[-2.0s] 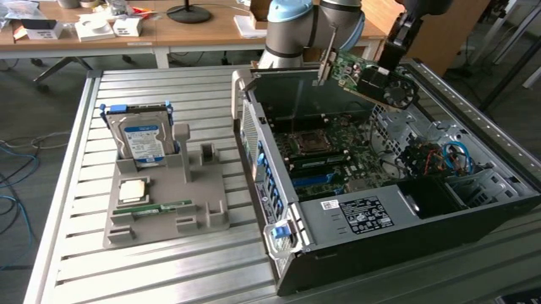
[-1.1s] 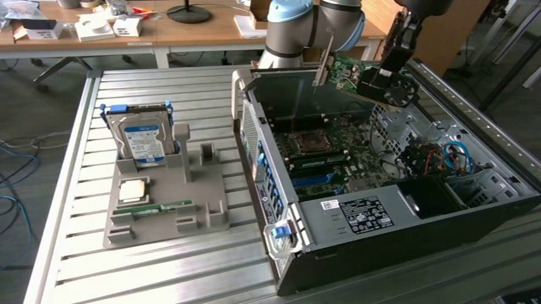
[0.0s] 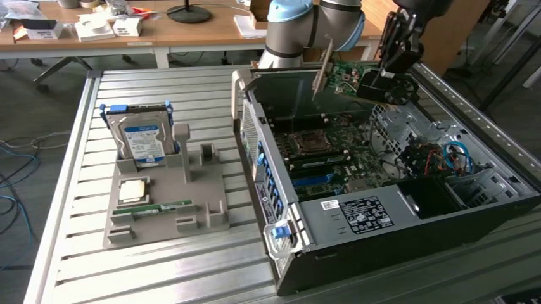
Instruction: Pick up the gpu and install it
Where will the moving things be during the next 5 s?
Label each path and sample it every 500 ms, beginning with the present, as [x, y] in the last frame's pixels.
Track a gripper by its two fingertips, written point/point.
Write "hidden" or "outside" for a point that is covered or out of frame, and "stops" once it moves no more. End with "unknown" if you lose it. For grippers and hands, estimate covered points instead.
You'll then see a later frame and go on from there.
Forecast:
green graphics card with black fan: [366, 83] [365, 83] [365, 84] [365, 85] [365, 86] [364, 87] [362, 89] [361, 92] [360, 95] [358, 98] [358, 100]
gripper: [378, 78]/[380, 84] [378, 79]/[380, 85] [377, 80]/[380, 85] [377, 80]/[381, 86] [376, 80]/[381, 86] [375, 81]/[379, 87] [373, 84]/[378, 90] [372, 87]/[376, 93] [370, 89]/[375, 95] [369, 92]/[374, 98] [368, 95]/[373, 101]

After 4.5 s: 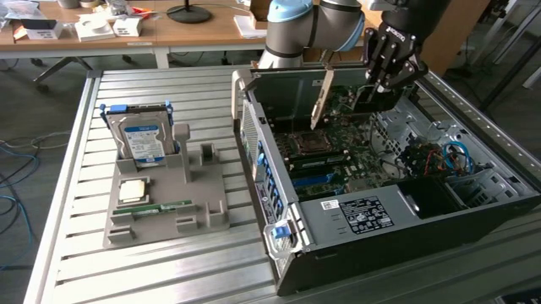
green graphics card with black fan: [358, 98] [358, 100] [357, 102] [357, 104] [355, 105] [354, 106] [353, 107] [351, 108] [350, 110] [349, 113] [347, 115]
gripper: [369, 92]/[374, 98] [368, 95]/[373, 101] [367, 96]/[373, 102] [367, 98]/[372, 104] [367, 98]/[372, 104] [366, 98]/[371, 104] [365, 99]/[370, 105] [364, 101]/[369, 107] [362, 104]/[367, 109] [361, 107]/[366, 112] [359, 109]/[365, 115]

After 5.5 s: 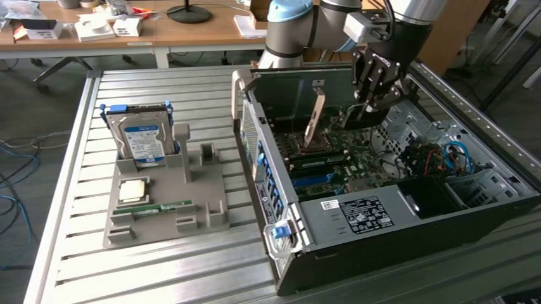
green graphics card with black fan: [346, 117] [345, 117] [344, 117] [344, 117] [343, 118] [343, 119] [343, 120] [342, 120] [341, 120] [338, 121] [334, 122]
gripper: [359, 111]/[364, 117] [359, 111]/[364, 117] [359, 111]/[363, 117] [358, 111]/[363, 117] [357, 112]/[362, 118] [358, 114]/[363, 120] [358, 114]/[363, 120] [357, 114]/[362, 120] [356, 114]/[361, 120] [353, 115]/[358, 121] [349, 117]/[354, 123]

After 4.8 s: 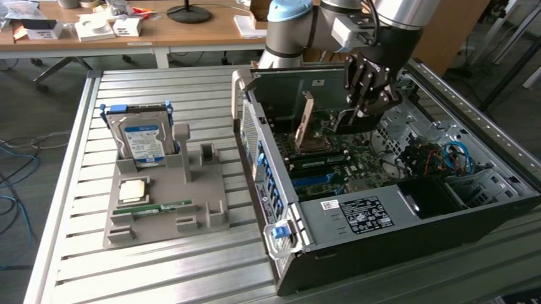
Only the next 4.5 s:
green graphics card with black fan: [335, 122] [333, 123] [332, 124] [331, 127] [330, 129] [330, 131] [330, 133] [329, 134] stops
gripper: [350, 116]/[355, 122] [349, 117]/[353, 123] [348, 118]/[353, 125] [349, 120]/[353, 126] [348, 121]/[352, 128] [347, 124]/[351, 130] [348, 126]/[352, 132] [348, 127]/[352, 133] stops

